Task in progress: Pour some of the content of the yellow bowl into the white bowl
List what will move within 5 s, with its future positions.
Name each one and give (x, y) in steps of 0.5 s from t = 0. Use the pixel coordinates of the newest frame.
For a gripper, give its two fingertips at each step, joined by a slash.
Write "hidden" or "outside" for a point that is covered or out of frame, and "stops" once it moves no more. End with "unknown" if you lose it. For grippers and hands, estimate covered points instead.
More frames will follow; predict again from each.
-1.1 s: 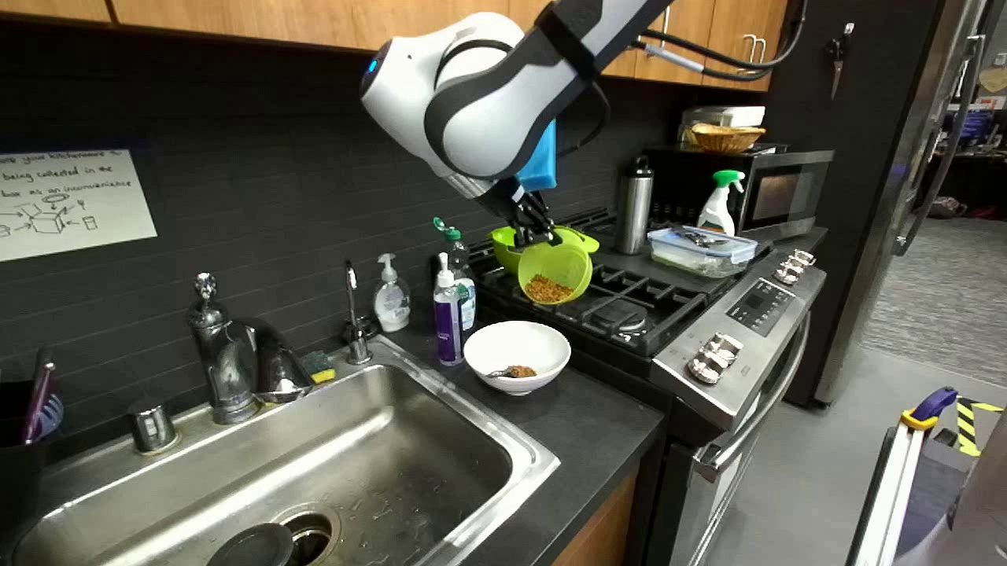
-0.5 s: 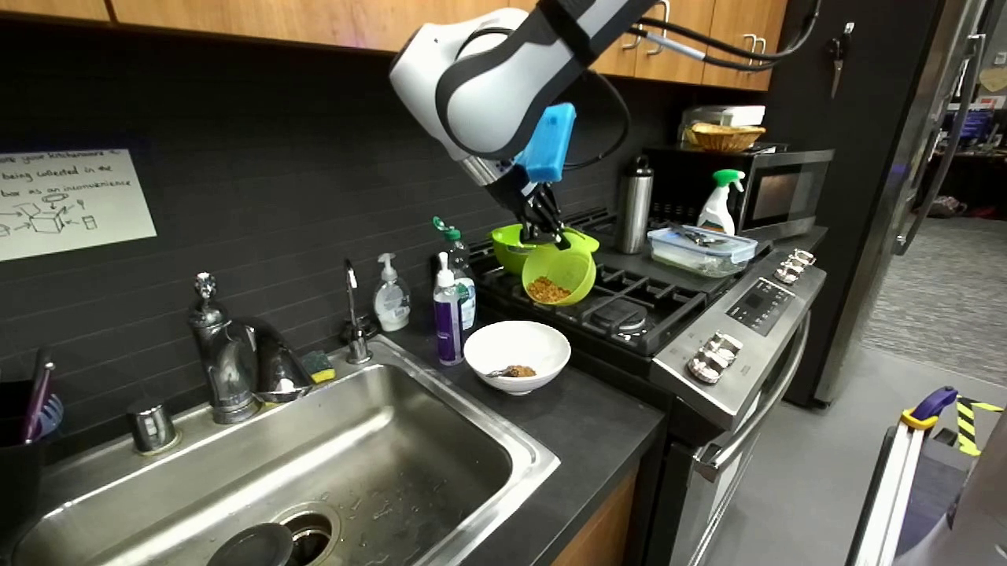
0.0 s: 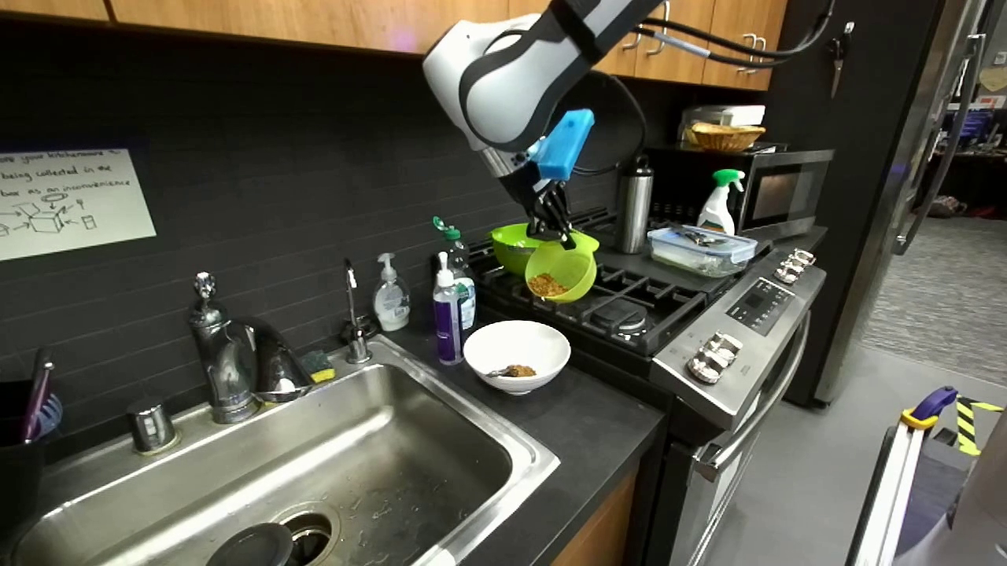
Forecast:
yellow-green bowl with food: (560, 270) (570, 270) (580, 270) (589, 271) (593, 275) (597, 279) (602, 283) (609, 287) (618, 291) stops
gripper: (572, 245)/(572, 246) (581, 244)/(580, 246) (592, 249)/(591, 250) (612, 252)/(611, 253) (618, 258)/(617, 259) (617, 267)/(616, 268) (626, 271)/(625, 272) (629, 278)/(627, 279) (641, 283)/(640, 283) stops

